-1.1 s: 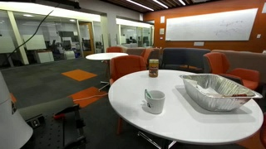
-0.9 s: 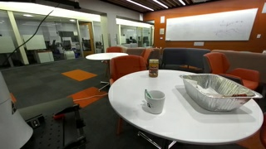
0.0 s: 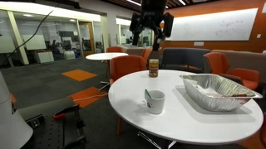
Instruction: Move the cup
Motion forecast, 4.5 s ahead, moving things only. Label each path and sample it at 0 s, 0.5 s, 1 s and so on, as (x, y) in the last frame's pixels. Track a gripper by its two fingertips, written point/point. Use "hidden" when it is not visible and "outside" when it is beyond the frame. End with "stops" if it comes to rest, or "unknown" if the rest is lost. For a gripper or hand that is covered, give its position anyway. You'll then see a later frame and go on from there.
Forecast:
white cup with green pen: (155, 102) (155, 102) (155, 102) (155, 102) (156, 102) (153, 101) (136, 94) (128, 91) stops
gripper: (155, 51)/(135, 46) (160, 83)/(143, 77) (161, 103)/(146, 94) (171, 105)/(156, 96) (165, 109)/(158, 105) (163, 106)/(161, 105) (144, 99)/(142, 98) (132, 94)/(131, 93) (133, 94)/(132, 93) (140, 95)/(133, 92)

